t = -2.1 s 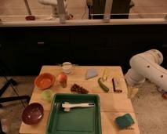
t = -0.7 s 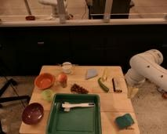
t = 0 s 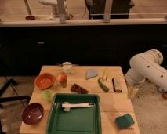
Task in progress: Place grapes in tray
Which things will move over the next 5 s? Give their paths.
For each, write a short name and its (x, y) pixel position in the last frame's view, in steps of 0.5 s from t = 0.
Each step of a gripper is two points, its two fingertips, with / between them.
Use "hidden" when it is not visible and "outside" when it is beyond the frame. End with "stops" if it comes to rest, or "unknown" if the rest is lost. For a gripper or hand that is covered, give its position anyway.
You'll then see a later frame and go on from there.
robot's right gripper: (128, 99)/(123, 80) (123, 96)/(121, 77) (110, 92)/(112, 75) (104, 92)/(108, 75) (104, 92)/(108, 75) (96, 91)/(102, 75) (78, 92)/(86, 77) (76, 93)/(84, 77) (74, 91)/(84, 78) (73, 88)/(84, 77) (70, 90)/(80, 78)

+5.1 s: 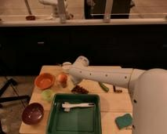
bunch of dark red grapes: (79, 89) (79, 89) (79, 89) (79, 89) (79, 89) (80, 89) (82, 85) (83, 82) (82, 81) (80, 89) (77, 99)
robot's right gripper: (69, 90)/(79, 78) (68, 91)/(78, 79) (68, 91)/(78, 80) (69, 93)/(80, 82) (71, 94)/(80, 85) (72, 90)/(75, 87) (80, 82)/(81, 81) (81, 76)/(82, 75) (80, 77)/(81, 76) (78, 86)/(79, 85) (74, 99)/(74, 97)

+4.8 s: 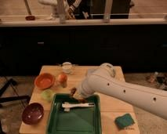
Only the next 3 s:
bunch of dark red grapes: (78, 96) (75, 105) (76, 110) (78, 113) (78, 114) (77, 114) (77, 115)
robot's right gripper: (75, 94)/(76, 93) (72, 103)/(73, 102) (73, 109)/(74, 108) (76, 112)/(77, 110) (73, 118)/(78, 106) (72, 121)/(80, 102) (72, 121)/(80, 102)

